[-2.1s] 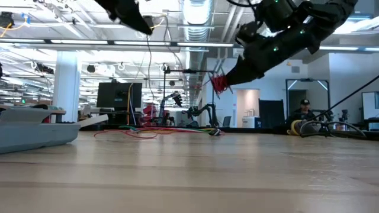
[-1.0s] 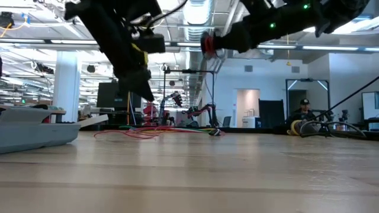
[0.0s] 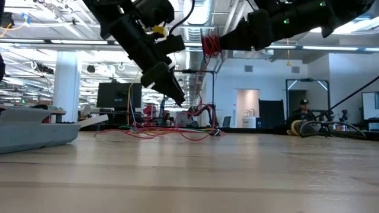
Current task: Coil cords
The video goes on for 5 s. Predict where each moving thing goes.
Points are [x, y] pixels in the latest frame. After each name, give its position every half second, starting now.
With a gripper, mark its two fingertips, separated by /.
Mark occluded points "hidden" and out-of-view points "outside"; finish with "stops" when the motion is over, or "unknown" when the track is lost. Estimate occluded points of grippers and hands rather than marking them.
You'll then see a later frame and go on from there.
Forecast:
black spool: [211, 45] [212, 39] [213, 32] [214, 29] [211, 22] [212, 12] [215, 11] [217, 16] [218, 20] [235, 39] [227, 59]
red cord: [184, 97] [184, 95] [184, 94] [184, 93] [183, 90] [183, 87] [184, 87] [185, 88] [185, 89] [188, 92] [181, 88]
left gripper: [181, 107]/[185, 100] [194, 88]/[194, 84] [208, 69]/[204, 68] [214, 61]/[209, 62] [214, 62]/[211, 64] [212, 64]/[211, 66] [210, 68]/[208, 70] [207, 73]/[206, 75] [205, 79]/[203, 80] [198, 62]/[197, 64] [176, 9]/[175, 11]
right gripper: [214, 46]/[213, 43] [215, 40]/[214, 37] [216, 34]/[215, 31] [217, 31]/[216, 28] [214, 24]/[214, 22] [215, 15]/[215, 12] [218, 13]/[218, 10] [219, 18]/[219, 15] [220, 22]/[220, 19] [238, 40]/[237, 37] [230, 60]/[229, 57]

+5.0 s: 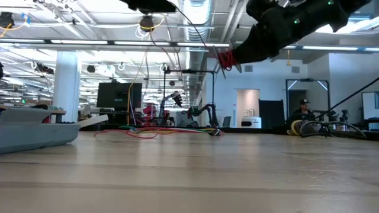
black spool: [227, 59] [223, 56] [220, 22] [237, 3] [251, 52] [248, 66] [246, 79] [245, 80] [233, 59] [226, 38] [225, 35]
red cord: [181, 88] [173, 88] [179, 89] [182, 89] [185, 97] [179, 88] [167, 83] [165, 99] [170, 110] [172, 109] [173, 108]
left gripper: [176, 9]/[175, 11] [165, 18]/[163, 20] [175, 70]/[173, 72] [181, 78]/[179, 79] [178, 65]/[176, 67] [158, 13]/[156, 15] outside [152, 30]/[149, 32] [177, 58]/[174, 60] [202, 73]/[200, 75] [208, 75]/[205, 78]
right gripper: [230, 60]/[229, 57] [224, 57]/[223, 54] [221, 24]/[221, 21] [240, 5]/[239, 2] [255, 52]/[253, 49] [251, 66]/[249, 63] [248, 78]/[247, 76] [248, 79]/[246, 77] [236, 59]/[235, 56] [229, 39]/[228, 36] [228, 36]/[227, 33]

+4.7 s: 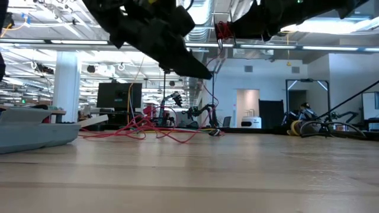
black spool: [223, 30] [226, 38] [224, 32] [224, 27] [237, 47] [237, 62] [232, 36] [236, 13] [244, 30] [242, 56] [235, 45]
red cord: [173, 107] [173, 108] [172, 107] [172, 106] [172, 106] [169, 106] [167, 105] [167, 104] [169, 104] [168, 101] [167, 103]
left gripper: [212, 76]/[210, 79] [205, 74]/[203, 78] [205, 62]/[203, 66] [213, 68]/[212, 70] [207, 55]/[206, 57] [201, 27]/[199, 29] [190, 48]/[188, 51] [197, 62]/[195, 64] [200, 39]/[198, 41] [194, 5]/[192, 8] [185, 31]/[183, 33]
right gripper: [226, 31]/[226, 28] [229, 39]/[228, 36] [227, 33]/[227, 30] [227, 28]/[226, 25] [241, 48]/[239, 45] [240, 62]/[239, 59] [234, 37]/[233, 34] [239, 14]/[239, 11] [247, 30]/[247, 27] [245, 56]/[244, 53] [238, 45]/[236, 42]

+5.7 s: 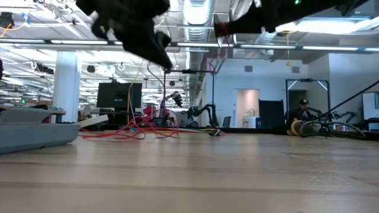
black spool: [224, 29] [243, 20] [241, 56] [231, 56] [226, 23] [238, 6] [250, 38] [247, 68] [238, 72] [232, 51] [222, 21]
red cord: [165, 107] [166, 110] [165, 103] [161, 99] [158, 99] [156, 103] [157, 103] [156, 100] [155, 100] [156, 105] [159, 111]
left gripper: [172, 67]/[171, 69] [182, 79]/[180, 80] [170, 21]/[168, 23] outside [146, 32]/[143, 34] [158, 62]/[156, 64] [155, 40]/[153, 42] [153, 16]/[152, 18] outside [134, 22]/[132, 23] [163, 57]/[160, 59]
right gripper: [227, 30]/[226, 27] [247, 21]/[246, 18] [245, 56]/[243, 53] [234, 56]/[233, 53] [229, 24]/[228, 21] [242, 7]/[241, 5] [254, 38]/[252, 35] [250, 67]/[249, 65] [241, 71]/[239, 69] [234, 51]/[233, 48] [225, 23]/[225, 20]

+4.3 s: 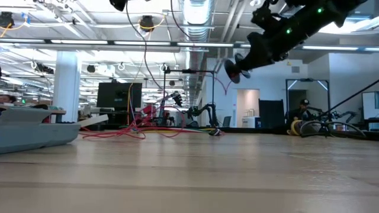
black spool: [237, 69] [224, 24] [220, 17] [223, 8] [220, 0] hidden hidden hidden hidden hidden [258, 20]
red cord: [156, 102] [155, 108] [166, 114] [169, 113] [168, 109] [168, 107] [169, 106] [169, 106] [167, 106] [163, 105] [160, 104]
left gripper: [123, 10]/[121, 11] [151, 39]/[149, 41] [181, 83]/[178, 86] [196, 57]/[192, 51] [203, 34]/[198, 25] [207, 36]/[206, 26] [216, 41]/[216, 31] [220, 45]/[221, 39] [216, 43]/[216, 39] [207, 37]/[207, 34] [201, 32]/[200, 30]
right gripper: [239, 69]/[237, 66] [227, 25]/[226, 22] [223, 19]/[223, 16] [226, 9]/[226, 7] [223, 2]/[224, 0] [223, 1]/[225, 0] [224, 1]/[225, 0] [224, 1]/[226, 0] [233, 5]/[234, 3] [249, 11]/[248, 9] [262, 20]/[261, 17]

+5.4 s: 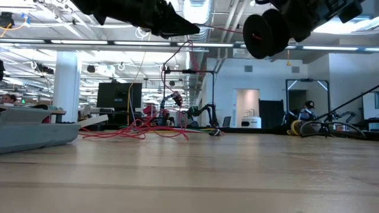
black spool: [266, 34] [269, 50] [267, 58] [264, 79] [256, 101] [245, 116] [213, 129] [207, 131] [208, 131] [214, 131] [238, 133]
red cord: [159, 104] [158, 106] [156, 109] [153, 113] [149, 117] [145, 119] [142, 121] [142, 127] [142, 128] [143, 128] [147, 129]
left gripper: [200, 31]/[200, 28] [196, 43]/[195, 41] [192, 52]/[192, 50] [182, 68]/[183, 66] [173, 79]/[174, 77] [167, 84]/[169, 82] [161, 90]/[163, 87] [170, 79]/[172, 77] [181, 102]/[183, 99] [199, 120]/[201, 117] [232, 119]/[234, 116]
right gripper: [270, 34]/[268, 31] [274, 49]/[271, 46] [271, 57]/[269, 54] [268, 78]/[265, 75] [278, 98]/[275, 96] [298, 112]/[294, 110] [301, 101]/[298, 100] [284, 71]/[281, 69] [268, 62]/[265, 60] [265, 61]/[262, 59] [265, 60]/[262, 59]

